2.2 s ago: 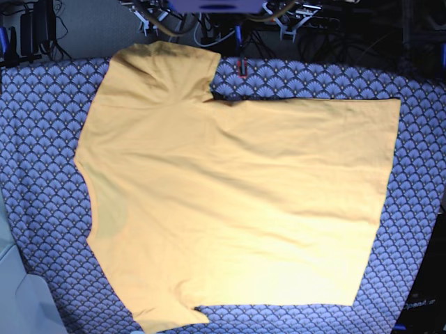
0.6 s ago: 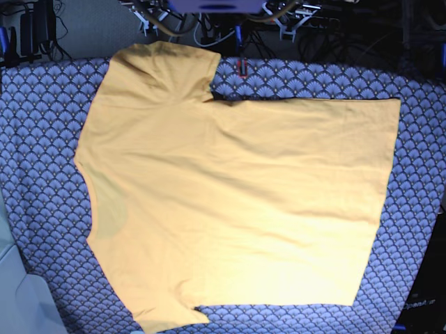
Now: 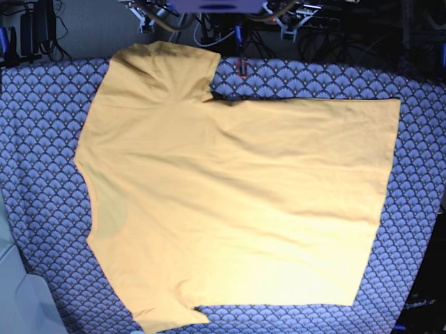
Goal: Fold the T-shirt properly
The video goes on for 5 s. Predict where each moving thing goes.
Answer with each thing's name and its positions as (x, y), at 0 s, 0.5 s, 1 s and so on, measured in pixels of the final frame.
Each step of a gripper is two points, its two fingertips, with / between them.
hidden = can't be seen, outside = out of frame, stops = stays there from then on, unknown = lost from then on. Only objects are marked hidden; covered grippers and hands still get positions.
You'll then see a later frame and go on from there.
robot's left gripper: (281, 10)/(281, 10) (279, 6)/(279, 6) outside outside outside outside outside (332, 59)/(332, 59) (339, 75)/(324, 75) (340, 75)/(324, 75) (352, 74)/(337, 74)
robot's right gripper: outside outside outside outside outside outside (115, 28)/(114, 28) (124, 60)/(116, 61) (125, 79)/(113, 80) (116, 79)/(104, 78) (139, 73)/(127, 73)

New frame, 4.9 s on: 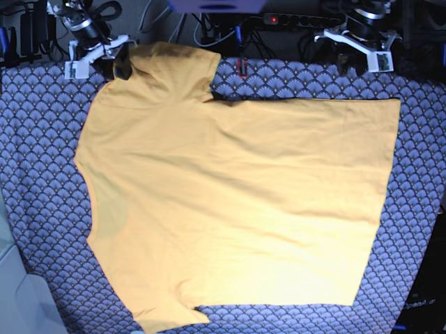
yellow T-shirt: (225, 191) (226, 191) (226, 191) (226, 191) (226, 191) (226, 191) (226, 191) (226, 191) (226, 194) (224, 210) (222, 225)
robot's left gripper: (352, 74)/(337, 74) (354, 75)/(339, 75) (377, 85)/(355, 86) (402, 83)/(384, 89) (399, 90)/(383, 97) (404, 96)/(389, 105) (396, 106)/(380, 114) (385, 112)/(384, 113) (391, 116)/(390, 116) (402, 140)/(401, 140) (389, 176)/(389, 177)
robot's right gripper: (131, 74)/(119, 74) (145, 69)/(144, 70) (143, 72)/(142, 72) (144, 76)/(143, 76) (142, 76)/(141, 76) (142, 78)/(141, 78) (142, 78)/(141, 78) (142, 78)/(140, 78) (134, 96)/(133, 96) (106, 132)/(104, 133) (101, 175)/(100, 175)

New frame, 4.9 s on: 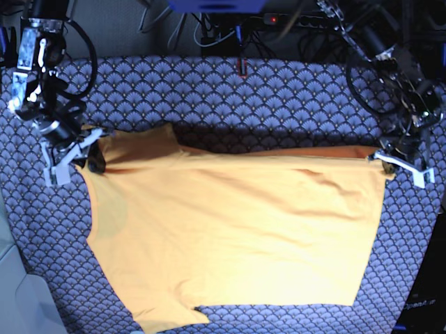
yellow T-shirt: (223, 223) (220, 232) (219, 235) (220, 235) stops
robot's left gripper: (387, 167)/(386, 168) (389, 205)/(388, 205) (385, 217)/(384, 217) (380, 235)/(379, 235) (375, 217)/(374, 217) (378, 225)/(377, 225) (373, 228)/(372, 228) (384, 227)/(383, 227) (378, 225)/(377, 225) (390, 216)/(361, 216) (406, 197)/(371, 196)
robot's right gripper: (103, 167)/(102, 167) (99, 191)/(97, 191) (106, 203)/(105, 203) (113, 209)/(112, 210) (114, 209)/(113, 210) (121, 219)/(120, 219) (122, 221)/(120, 221) (122, 219)/(121, 219) (123, 213)/(122, 214) (126, 210)/(107, 214) (107, 188)/(88, 193)

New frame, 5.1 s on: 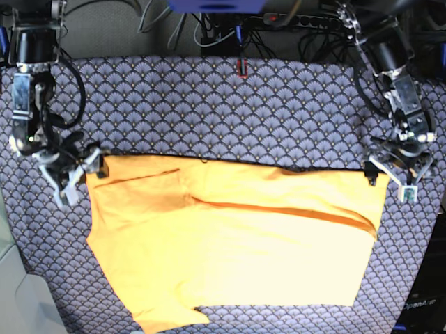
yellow T-shirt: (223, 235) (223, 235) (223, 235) (223, 235) (223, 234) (225, 234) (236, 223) (239, 204) (235, 191) (232, 181) (231, 174)
robot's left gripper: (406, 188)/(370, 187) (418, 178)/(383, 180) (416, 179)/(382, 181) (400, 177)/(367, 181) (389, 179)/(362, 184) (373, 182)/(372, 182) (390, 163)/(389, 163) (397, 145)/(396, 145) (390, 132)/(389, 132) (387, 113)/(386, 113) (383, 100)/(382, 100)
robot's right gripper: (108, 179)/(88, 183) (98, 163)/(79, 165) (94, 164)/(79, 165) (92, 164)/(90, 164) (95, 164)/(92, 164) (97, 161)/(95, 161) (102, 153)/(100, 154) (99, 131)/(96, 132) (85, 111)/(83, 112) (85, 101)/(83, 102) (87, 92)/(84, 92)

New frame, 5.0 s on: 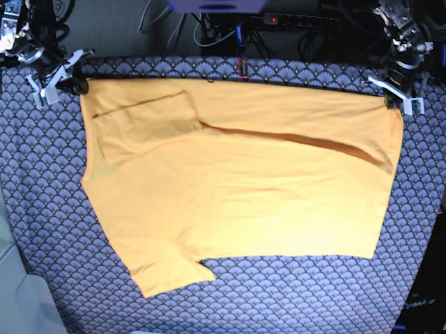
yellow T-shirt: (231, 174) (231, 172) (230, 170) (230, 168) (230, 166) stops
robot's left gripper: (382, 99)/(381, 100) (380, 97)/(379, 97) (377, 96)/(377, 96) (392, 88)/(378, 89) (405, 83)/(383, 88) (423, 78)/(402, 85) (418, 84)/(397, 91) (415, 78)/(392, 84) (434, 93)/(410, 100) outside/(426, 149) (431, 185)/(406, 187)
robot's right gripper: (87, 91)/(84, 92) (86, 88)/(84, 89) (80, 86)/(77, 87) (82, 85)/(73, 87) (68, 86)/(52, 88) (41, 104)/(25, 104) (51, 129)/(36, 131) (59, 138)/(43, 140) (60, 138)/(44, 141) (80, 206)/(65, 209) (109, 231)/(95, 230)

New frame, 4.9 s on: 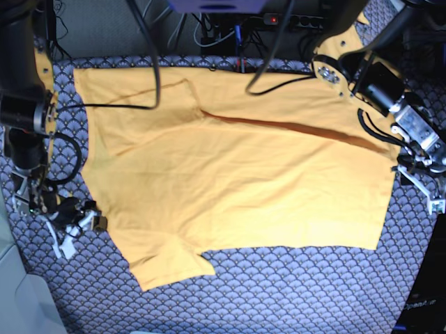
robot's left gripper: (436, 175)/(411, 178) (425, 189)/(400, 190) (427, 181)/(403, 182) (427, 182)/(402, 183) (426, 183)/(401, 184) (429, 183)/(404, 184) (432, 182)/(407, 184) (433, 180)/(408, 182) (418, 198)/(394, 200) (377, 229)/(353, 229) (388, 228)/(366, 232)
robot's right gripper: (104, 225)/(90, 225) (124, 230)/(110, 230) (123, 222)/(109, 222) (120, 217)/(119, 217) (109, 227)/(108, 227) (114, 228)/(99, 229) (110, 221)/(94, 221) (122, 215)/(109, 216) (116, 215)/(114, 215) stops

